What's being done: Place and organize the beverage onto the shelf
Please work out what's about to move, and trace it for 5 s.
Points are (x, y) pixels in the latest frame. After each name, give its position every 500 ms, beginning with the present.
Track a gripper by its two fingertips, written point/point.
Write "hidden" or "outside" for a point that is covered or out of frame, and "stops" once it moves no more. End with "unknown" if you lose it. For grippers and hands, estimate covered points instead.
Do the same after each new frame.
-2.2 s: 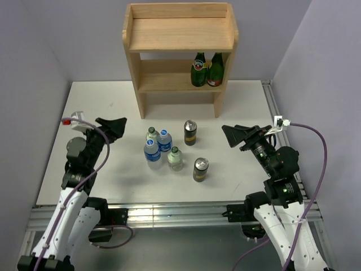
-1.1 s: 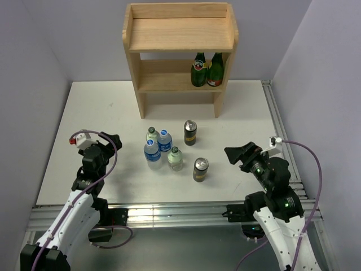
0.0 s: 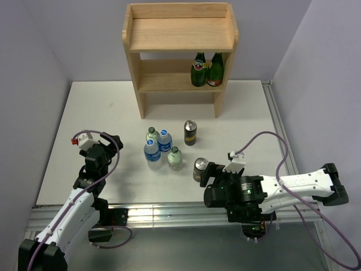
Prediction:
black and yellow can: (200, 170) (200, 170) (200, 170) (202, 168) (205, 162) (204, 130) (210, 63) (217, 21) stops
right gripper: (201, 175)/(212, 164) (195, 176)/(215, 172) (189, 169)/(216, 169) (190, 165)/(216, 168) (195, 160)/(216, 163) (191, 129)/(215, 132) (196, 62)/(222, 66) (205, 12)/(231, 17) (204, 14)/(231, 17) (203, 14)/(232, 17) (203, 12)/(236, 17)

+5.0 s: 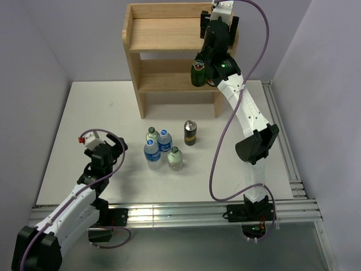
black and yellow can: (217, 22) (214, 22) (213, 22) (213, 22) (213, 22) (213, 21) (219, 21) (229, 22) (229, 21) (219, 19) (213, 17)
right gripper: (204, 12)/(236, 17) (199, 13)/(236, 20) (200, 12)/(237, 22) (201, 12)/(238, 22) (203, 11)/(240, 22) (204, 10)/(241, 21) (215, 7)/(250, 19) (233, 2)/(264, 17) (233, 0)/(265, 14) (215, 0)/(248, 13) (202, 2)/(235, 7)

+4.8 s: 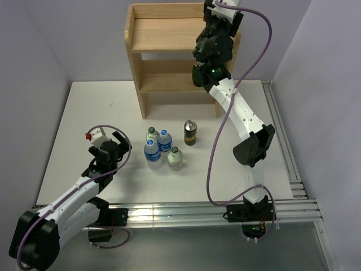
right gripper: (208, 0)/(241, 12) (195, 4)/(230, 2) (189, 6)/(223, 1) (194, 6)/(227, 0) (197, 6)/(230, 0) (193, 14)/(229, 7) (190, 23)/(225, 18) (179, 35)/(215, 30) (162, 67)/(203, 62) (193, 120)/(224, 119) (190, 145)/(219, 141)

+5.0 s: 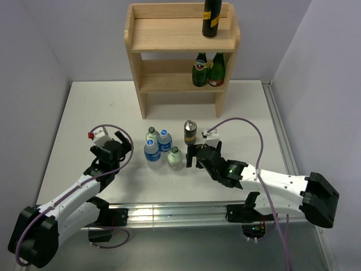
black and yellow can: (190, 133) (190, 133) (190, 133) (192, 131) (197, 73) (207, 33) (218, 26) (222, 24) (222, 23) (223, 22) (222, 20)
right gripper: (190, 146)/(219, 142) (192, 133)/(219, 132) (181, 123)/(208, 123) (183, 123)/(205, 122) (187, 64)/(210, 67) (196, 22)/(222, 26) (207, 16)/(233, 19) (212, 14)/(238, 17) (213, 14)/(238, 17) (213, 14)/(240, 17) (211, 15)/(242, 18)

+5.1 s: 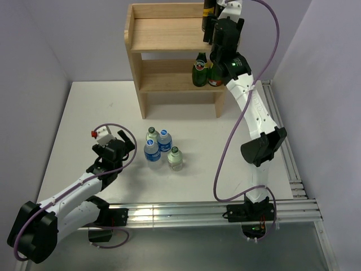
left gripper: (120, 131)/(130, 140) (120, 131)/(130, 140) (120, 131)/(130, 140) (120, 131)/(130, 140) (120, 131)/(130, 140) (125, 133)/(131, 138) (138, 142)/(143, 145) (143, 155)/(159, 162) (135, 158)/(163, 159) (137, 152)/(165, 153) (143, 151)/(163, 151)
right gripper: (210, 16)/(242, 19) (204, 20)/(241, 23) (206, 26)/(244, 29) (209, 29)/(248, 35) (199, 51)/(238, 55) (203, 101)/(241, 103) (201, 129)/(236, 130) (208, 136)/(243, 139) (212, 141)/(246, 143) (212, 144)/(245, 145) (212, 146)/(244, 148)

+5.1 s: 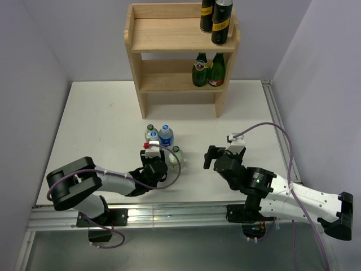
blue-label plastic bottle: (155, 148) (161, 100) (156, 38) (149, 25) (137, 13) (138, 14) (139, 16) stops
left gripper: (144, 151)/(162, 151) (146, 104)/(170, 104) (141, 43)/(165, 44) (133, 29)/(159, 30) (121, 16)/(146, 16) (122, 16)/(146, 16) (118, 15)/(150, 15) (114, 14)/(149, 12) (111, 18)/(149, 16) (114, 45)/(152, 45) (121, 96)/(157, 99)

